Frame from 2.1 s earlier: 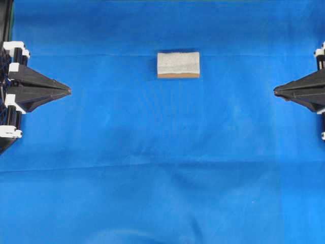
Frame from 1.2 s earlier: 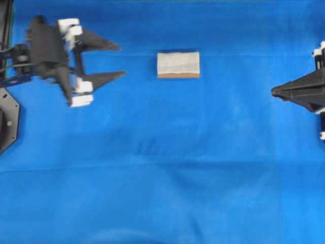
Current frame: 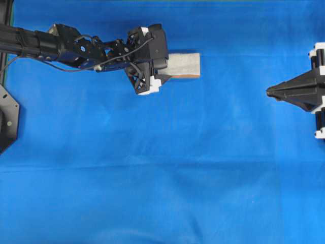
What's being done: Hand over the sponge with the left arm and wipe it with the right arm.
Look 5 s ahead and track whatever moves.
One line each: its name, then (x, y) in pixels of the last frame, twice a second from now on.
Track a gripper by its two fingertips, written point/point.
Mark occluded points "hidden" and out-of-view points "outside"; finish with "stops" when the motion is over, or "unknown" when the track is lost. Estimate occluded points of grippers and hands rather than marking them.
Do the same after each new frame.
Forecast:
grey and orange sponge: (179, 66) (173, 67) (172, 93) (170, 108) (170, 108) (170, 108) (169, 109) (168, 110) (173, 110) (177, 104) (181, 87)
left gripper: (169, 57)/(171, 76) (163, 62)/(164, 74) (159, 88)/(161, 101) (156, 103)/(159, 116) (156, 103)/(159, 116) (156, 103)/(159, 116) (156, 103)/(158, 117) (152, 99)/(155, 119) (136, 94)/(138, 120) (126, 91)/(127, 121) (126, 91)/(127, 121)
right gripper: (267, 90)/(267, 94) (264, 91)/(264, 94) (254, 91)/(254, 94) (231, 92)/(231, 101) (193, 92)/(194, 121) (176, 94)/(176, 121) (172, 97)/(172, 120) (175, 103)/(174, 111) (180, 104)/(179, 111) (185, 97)/(184, 104) (189, 81)/(187, 87)

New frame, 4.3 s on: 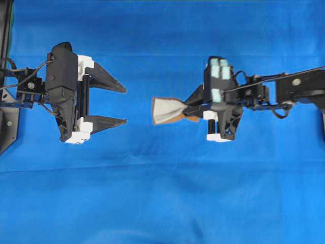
grey and orange sponge: (176, 110) (180, 93) (184, 76) (185, 73) (182, 91) (179, 109) (178, 111) (181, 87) (181, 85) (179, 95) (177, 105)
right gripper: (184, 104)/(183, 111) (187, 87)/(186, 94) (191, 71)/(189, 77) (192, 68)/(190, 74) (189, 85)/(188, 91) (187, 102)/(185, 109) (186, 105)/(184, 111) (189, 85)/(186, 92) (189, 82)/(186, 89) (186, 91)/(184, 97) (184, 100)/(182, 105)

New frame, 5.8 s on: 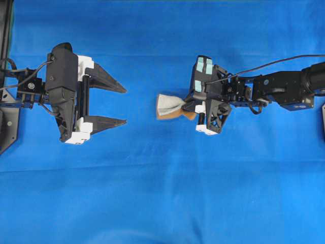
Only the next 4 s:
left gripper: (126, 91)/(127, 121) (126, 91)/(127, 121) (126, 91)/(127, 121) (126, 91)/(127, 121) (109, 88)/(108, 119) (91, 84)/(89, 117) (74, 83)/(71, 116) (59, 87)/(56, 120) (47, 90)/(44, 122)
right gripper: (183, 101)/(182, 107) (182, 95)/(179, 119) (184, 91)/(183, 117) (187, 87)/(186, 115) (209, 83)/(209, 112) (232, 78)/(232, 109) (254, 76)/(254, 107) (270, 82)/(270, 111) (283, 87)/(283, 114)

